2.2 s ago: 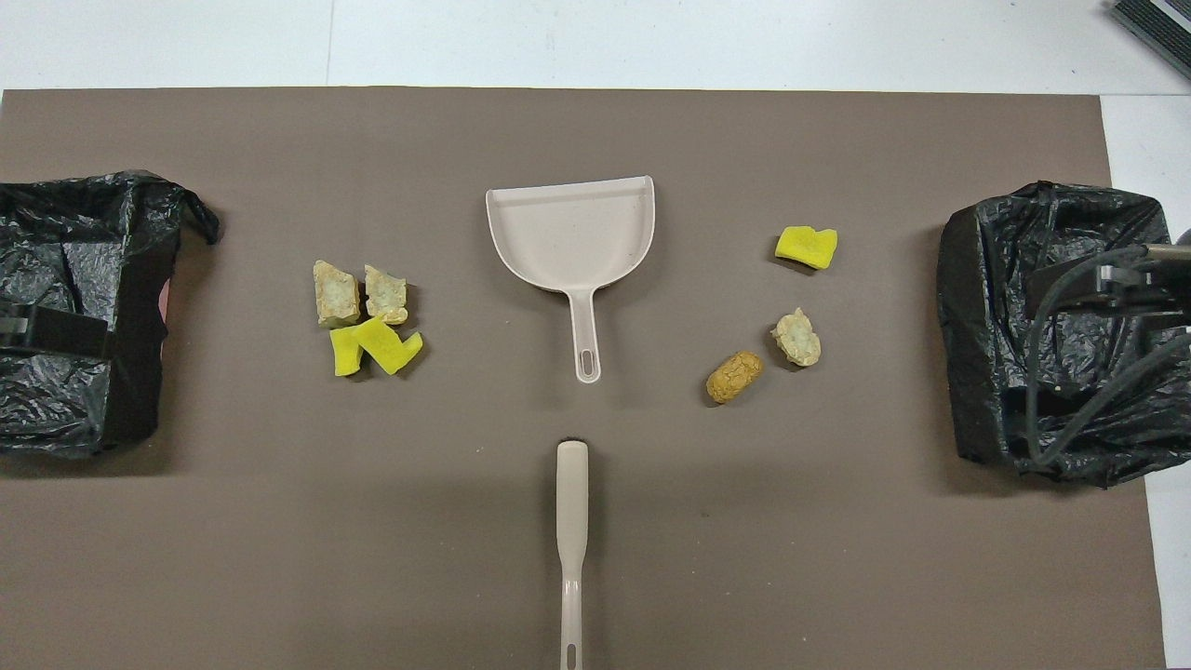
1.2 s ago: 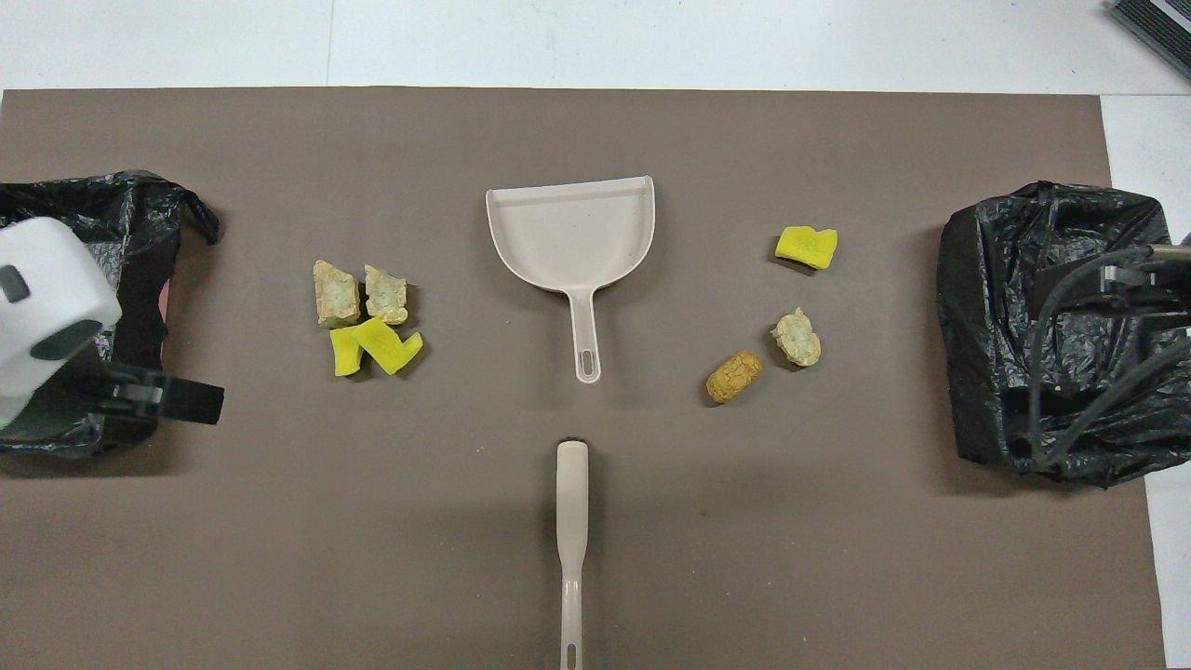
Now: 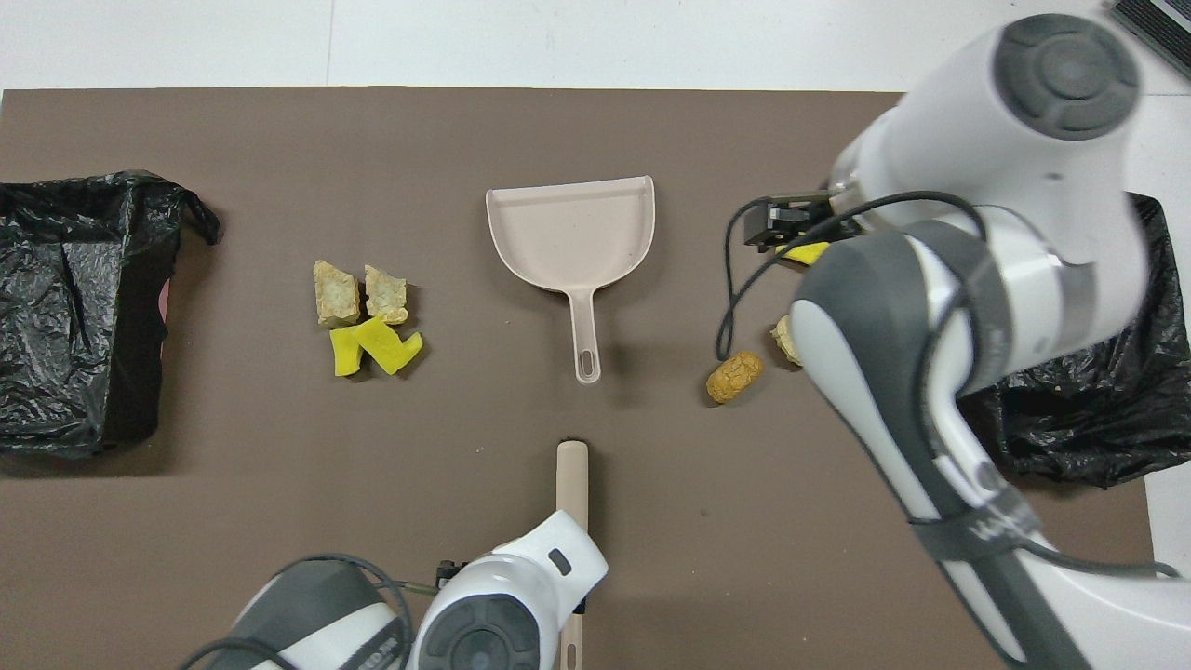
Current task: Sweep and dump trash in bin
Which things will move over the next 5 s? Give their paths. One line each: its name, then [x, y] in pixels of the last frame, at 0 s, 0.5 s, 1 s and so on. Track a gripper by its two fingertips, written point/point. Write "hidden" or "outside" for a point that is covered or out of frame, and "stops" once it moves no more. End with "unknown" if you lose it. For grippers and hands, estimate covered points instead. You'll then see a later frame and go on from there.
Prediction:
beige dustpan: [573, 253] [573, 253] [573, 253] [573, 253] [573, 253] [570, 251] [565, 237] [557, 237] [559, 272] [568, 333] [578, 360]
beige hand brush: [571, 551] [571, 551] [572, 551] [564, 554] [525, 563] [406, 498] [280, 398] [218, 294] [255, 299] [315, 329] [380, 351]
tan bread chunk: [335, 292] [335, 292] [335, 292] [335, 292] [335, 292] [335, 292] [335, 292] [335, 292] [335, 292] [361, 300] [421, 316]
pale bread chunk: [385, 294] [385, 294] [385, 294] [385, 294] [385, 294] [385, 294] [385, 294] [385, 294] [385, 294] [406, 299] [463, 314]
small yellow sponge scrap: [346, 350] [346, 350] [346, 350] [346, 350] [346, 350] [346, 350] [346, 350] [346, 350] [346, 350] [363, 356] [417, 372]
L-shaped yellow sponge scrap: [389, 346] [389, 346] [389, 346] [389, 346] [389, 346] [389, 346] [389, 346] [389, 346] [389, 346] [406, 351] [458, 371]
robot's left gripper: [558, 578]/[480, 569] [598, 605]/[526, 594] [601, 619]/[535, 609] [579, 619]/[559, 616] [530, 645]/[509, 643] [444, 614]/[420, 613] [300, 469]/[274, 472] [223, 352]/[200, 354] [268, 348]/[247, 350] [327, 385]/[307, 386] [388, 403]/[369, 405]
robot's right gripper: [846, 244]/[761, 243] [672, 258]/[599, 257] [604, 297]/[534, 303] [622, 321]/[562, 334] [611, 332]/[571, 340] [597, 336]/[574, 340] [605, 324]/[582, 331] [641, 297]/[623, 313] [659, 296]/[650, 318] [663, 306]/[665, 330] [669, 322]/[674, 345]

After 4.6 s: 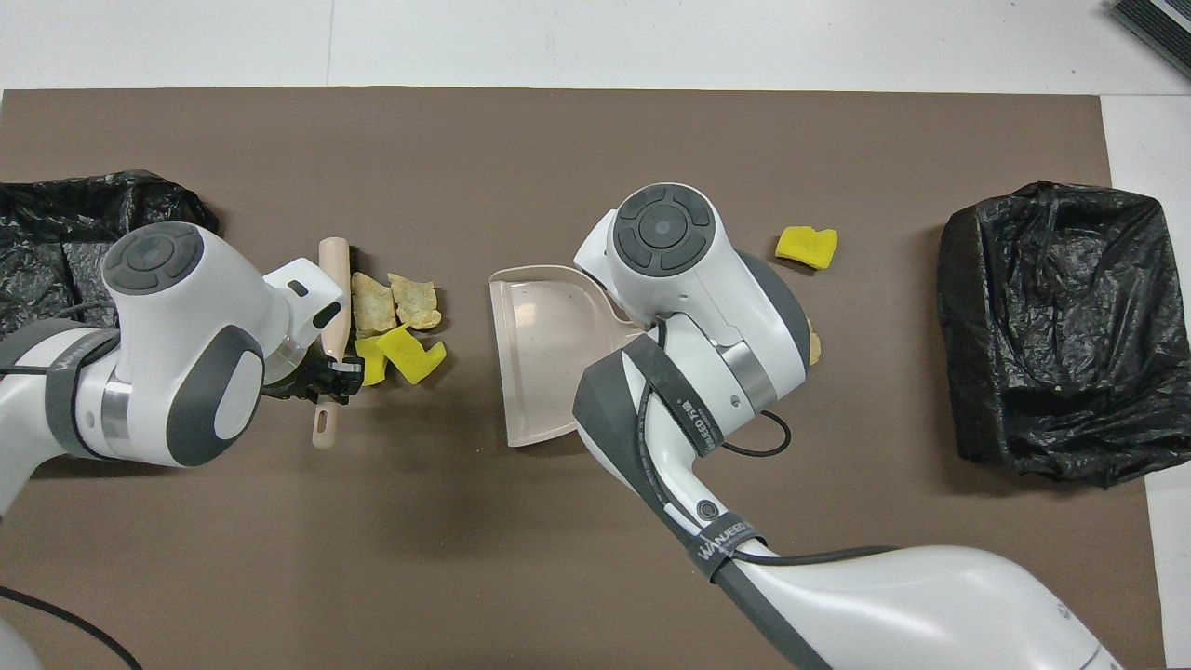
beige dustpan: [571, 354] [580, 362] [581, 363] [591, 352] [592, 352] [588, 349] [588, 348] [599, 343] [610, 322] [659, 285] [809, 278]
beige hand brush: [331, 337] [399, 356] [472, 383] [404, 355] [418, 454] [471, 473] [497, 455] [484, 472] [505, 524] [514, 544] [519, 544]
tan bread chunk: [372, 303] [440, 321] [515, 343] [534, 341] [534, 341] [532, 336] [531, 318] [540, 302] [552, 277] [604, 234] [749, 226]
pale bread chunk: [415, 301] [481, 319] [551, 328] [573, 326] [573, 326] [571, 323] [573, 317] [584, 308] [597, 285] [650, 246] [795, 237]
small yellow sponge scrap: [370, 359] [435, 377] [498, 401] [513, 400] [514, 400] [523, 397] [532, 369] [540, 350] [549, 330] [597, 291] [746, 291]
L-shaped yellow sponge scrap: [413, 354] [476, 378] [526, 425] [557, 419] [558, 415] [562, 408] [579, 388] [599, 370] [609, 350] [658, 318] [805, 314]
robot's left gripper: [344, 392]/[324, 394] [414, 412]/[394, 413] [492, 442]/[472, 443] [427, 415]/[406, 419] [428, 512]/[407, 516] [502, 535]/[481, 537] [528, 510]/[508, 513] [494, 529]/[471, 531] [519, 594]/[496, 595] [526, 615]/[505, 616] [538, 597]/[518, 599]
robot's right gripper: [666, 313]/[669, 336] [671, 321]/[675, 343] [671, 320]/[676, 343] [686, 312]/[691, 335] [688, 311]/[693, 334] [683, 315]/[687, 338] [683, 315]/[687, 338] [689, 313]/[693, 336] [704, 302]/[706, 325] [757, 269]/[758, 294] [910, 260]/[910, 287]

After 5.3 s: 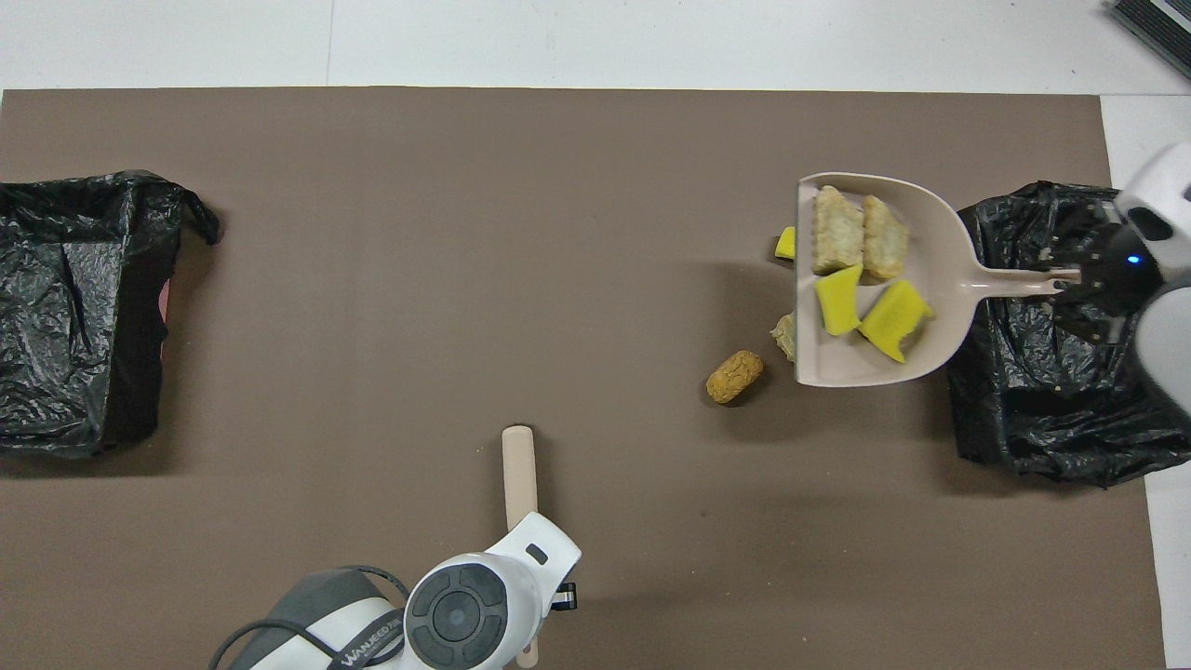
beige dustpan: [903, 281] [1096, 348] [1182, 369] [1178, 343] [1154, 318] [1159, 308] [1174, 303] [1175, 294] [1163, 283] [1101, 243] [945, 172]
tan bread chunk: [837, 229] [1029, 307] [1123, 332] [1112, 310] [1046, 298] [1012, 298] stops
pale bread chunk: [884, 238] [1074, 303] [1170, 328] [1163, 305] [1093, 292] [1050, 290] stops
small yellow sponge scrap: [837, 300] [1034, 378] [1127, 401] [1113, 373] [1068, 350] [1052, 346] stops
L-shaped yellow sponge scrap: [895, 318] [1089, 385] [1179, 409] [1170, 382] [1128, 341] [1118, 322] [1113, 325] [1087, 326] [1092, 335] [1107, 356] [1107, 356]
robot's left gripper: [541, 595]/[515, 598] [536, 536]/[464, 550] [421, 455]/[344, 462] [277, 404]/[197, 404] [175, 357]/[80, 361] [77, 345]/outside [100, 332]/outside [100, 344]/outside stops
robot's right gripper: [1021, 270]/[1021, 298] outside outside outside outside outside outside outside outside outside [1050, 247]/[1025, 267]

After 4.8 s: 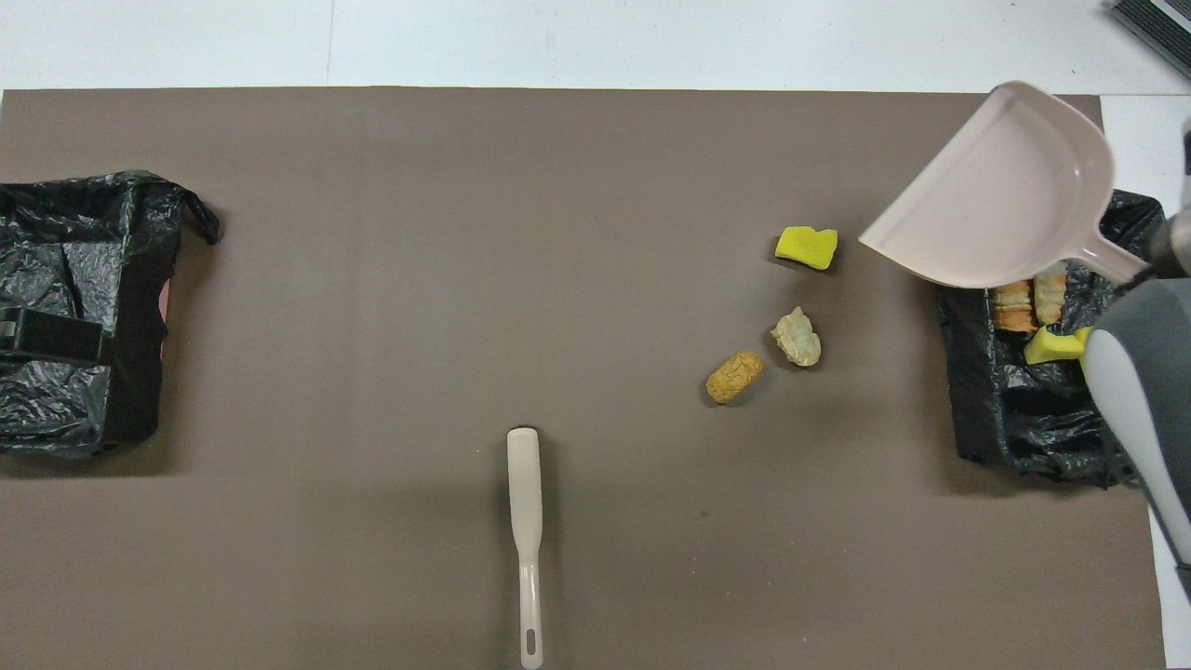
beige dustpan: [1020, 201] [840, 131] [705, 109] [587, 161] [518, 207] [513, 221] stops
robot's left gripper: [103, 349]/outside [104, 349]/outside [104, 349]/outside [104, 349]/outside [104, 349]/outside [104, 349]/outside [104, 349]/outside [104, 349]/outside [113, 354]/[6, 351] [263, 305]/[163, 306] [439, 260]/[360, 261]
robot's right gripper: [1159, 269]/[1135, 294] [910, 223]/[884, 236] [746, 208]/[720, 214] [608, 255]/[584, 258] [533, 298]/[509, 299] [528, 311]/[505, 313] [543, 299]/[500, 302] [563, 315]/[494, 313] [553, 473]/[475, 474] [565, 576]/[495, 583] [550, 615]/[486, 622]

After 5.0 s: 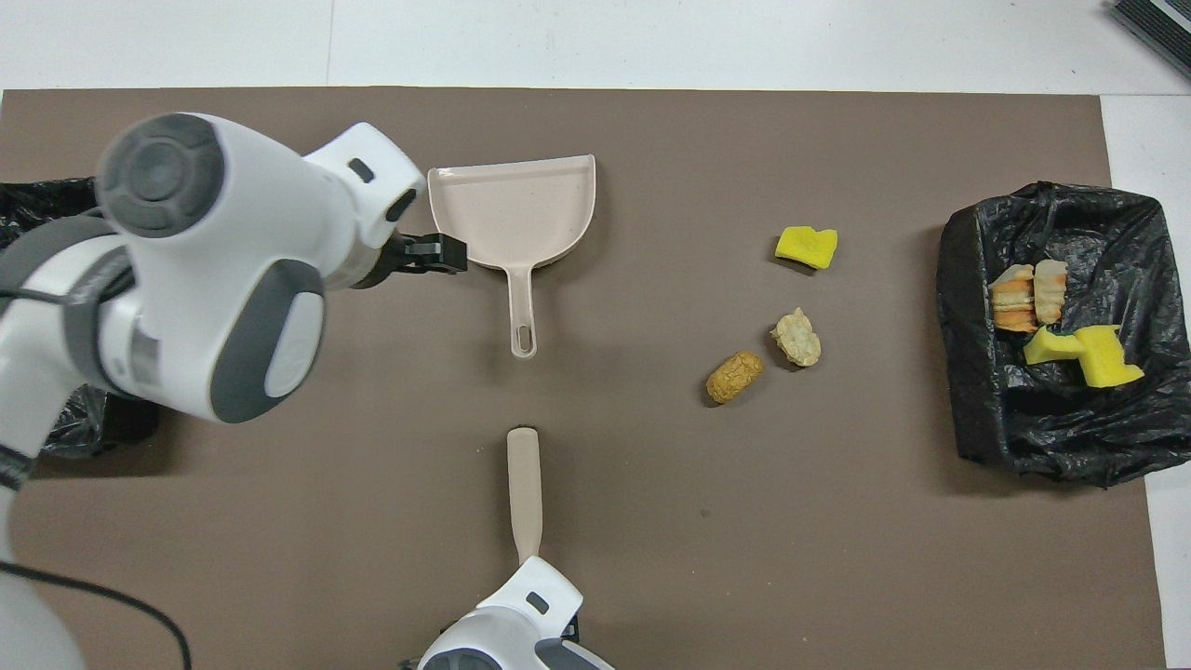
beige dustpan: [514, 231] [514, 231] [514, 231] [512, 224] [498, 191] [487, 229] [484, 311] [498, 368] [514, 386] stops
beige hand brush: [527, 542] [525, 542] [521, 545] [536, 543] [592, 521] [673, 479] [751, 436] [799, 405] [833, 382] [847, 376] [817, 395]
round beige food lump: [796, 337] [796, 337] [796, 337] [796, 337] [796, 337] [796, 337] [796, 337] [795, 337] [795, 337] [795, 337] [774, 348]
robot's left gripper: [447, 261]/[369, 262] [534, 264]/[463, 263] [561, 319]/[495, 319] [532, 326]/[509, 326] [470, 293]/[447, 285] [399, 304]/[381, 285] [369, 380]/[358, 357] [390, 430]/[381, 407] [409, 450]/[400, 427] stops
robot's right gripper: [550, 615]/[486, 622] [548, 617]/[502, 622] [534, 623]/[513, 625] [530, 630]/[509, 630] [578, 626]/[555, 622] [650, 555]/[629, 548] [744, 508]/[723, 501] [799, 483]/[777, 479] [827, 468]/[805, 465] [889, 443]/[867, 445] [837, 470]/[817, 473]

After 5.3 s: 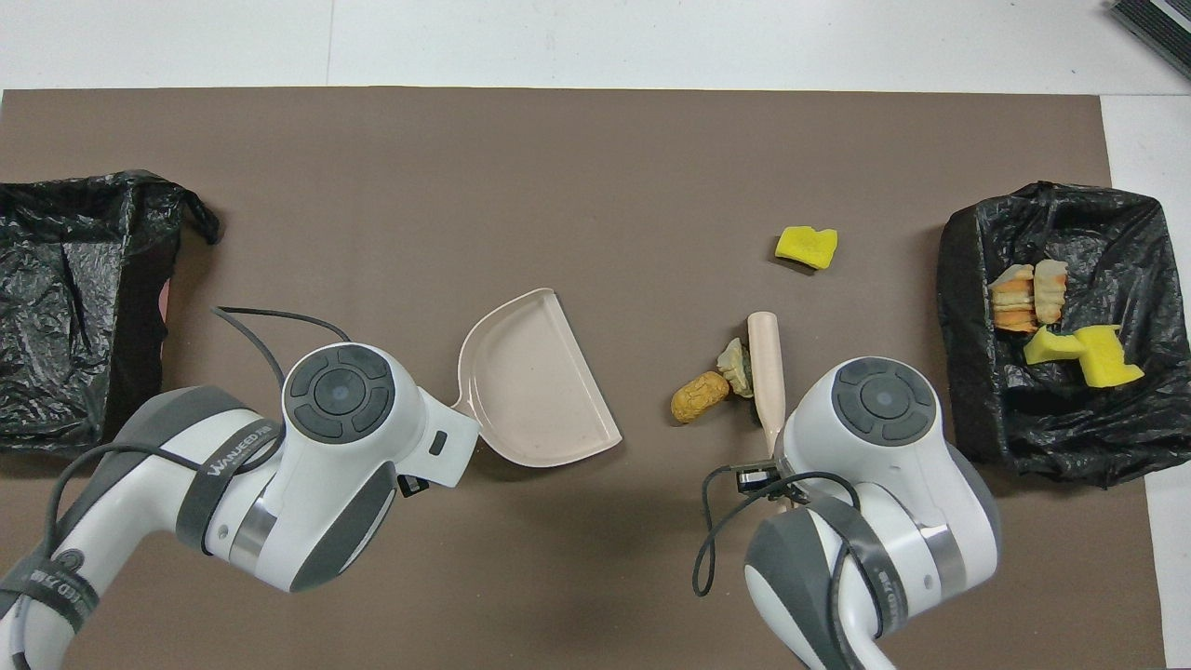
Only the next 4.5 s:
beige hand brush: [772, 417] [735, 422] [671, 445] [614, 463] [581, 450] [663, 357] [811, 252] [855, 248] [802, 263] [716, 297]
notched yellow sponge scrap: [806, 246] [806, 246] [806, 246] [806, 246] [806, 246] [806, 246] [806, 246] [803, 246] [752, 258] [662, 285]
round beige food lump: [739, 367] [703, 368] [647, 378] [600, 381] [566, 382] stops
golden brown nugget: [700, 395] [673, 405] [638, 426] [612, 428] [592, 427] stops
robot's right gripper: [792, 490]/[771, 491] [745, 496]/[724, 494] [671, 522]/[650, 518] [613, 548]/[591, 545] [565, 544]/[542, 542] [661, 440]/[640, 441] [840, 321]/[819, 324] [903, 318]/[883, 324] [848, 330]/[829, 337] [764, 365]/[746, 373]

